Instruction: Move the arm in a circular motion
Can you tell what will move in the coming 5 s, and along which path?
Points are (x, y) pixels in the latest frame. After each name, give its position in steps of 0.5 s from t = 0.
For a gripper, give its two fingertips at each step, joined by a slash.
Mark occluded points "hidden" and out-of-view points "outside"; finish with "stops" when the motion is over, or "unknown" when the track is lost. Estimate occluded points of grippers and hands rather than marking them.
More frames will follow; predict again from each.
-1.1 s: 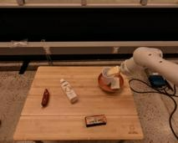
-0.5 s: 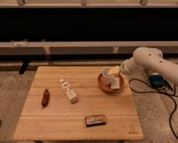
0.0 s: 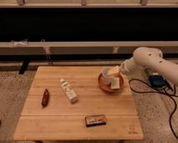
robot's right gripper: (108, 75)/(125, 77) (108, 75)/(125, 77) (108, 75)/(125, 77) (105, 70)/(122, 70) (91, 63)/(106, 60) (73, 67)/(88, 59) (58, 78)/(71, 65) (57, 93)/(69, 77) (75, 98)/(88, 84) (95, 89)/(110, 80) (102, 74)/(117, 68)

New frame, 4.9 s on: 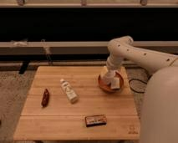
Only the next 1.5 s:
robot's right gripper: (102, 77)/(117, 71) (95, 65)/(109, 58) (81, 64)/(94, 55) (69, 74)/(82, 62)

